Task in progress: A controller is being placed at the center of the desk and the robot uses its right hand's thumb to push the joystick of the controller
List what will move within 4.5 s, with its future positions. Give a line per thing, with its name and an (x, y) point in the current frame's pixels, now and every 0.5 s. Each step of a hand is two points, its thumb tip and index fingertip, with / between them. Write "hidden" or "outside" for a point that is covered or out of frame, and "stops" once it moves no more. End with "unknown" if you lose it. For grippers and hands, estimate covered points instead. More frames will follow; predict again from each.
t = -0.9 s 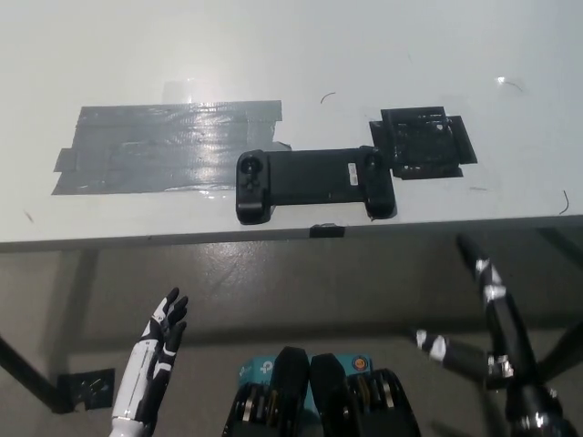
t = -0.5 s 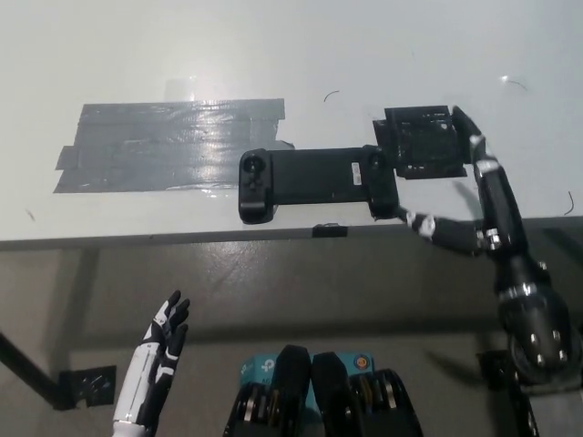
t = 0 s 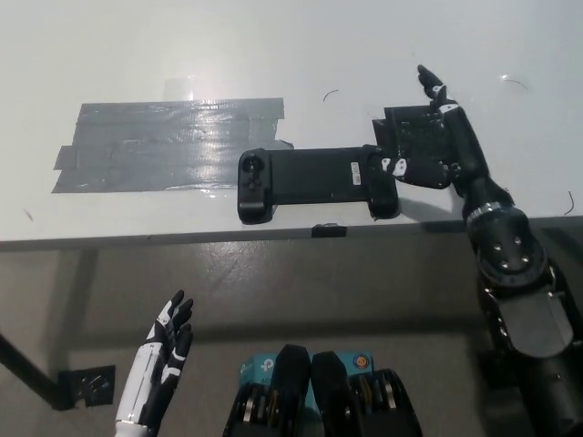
left robot hand: (189, 326)/(181, 291) (189, 320)/(183, 286) (196, 325)/(184, 283) (192, 323)/(182, 282) (190, 320)/(182, 278) (189, 315)/(181, 274) (190, 313)/(182, 271) (187, 308)/(181, 267) (190, 310)/(184, 269) (193, 305)/(186, 261)
right robot hand: (370, 161)/(420, 66) (358, 174)/(402, 93) (353, 168)/(405, 95) (360, 164)/(414, 96) (376, 148)/(417, 95) (380, 148)/(421, 87) (379, 103)/(447, 17) (388, 234)/(457, 135) (389, 351)/(444, 257) (384, 369)/(431, 274)

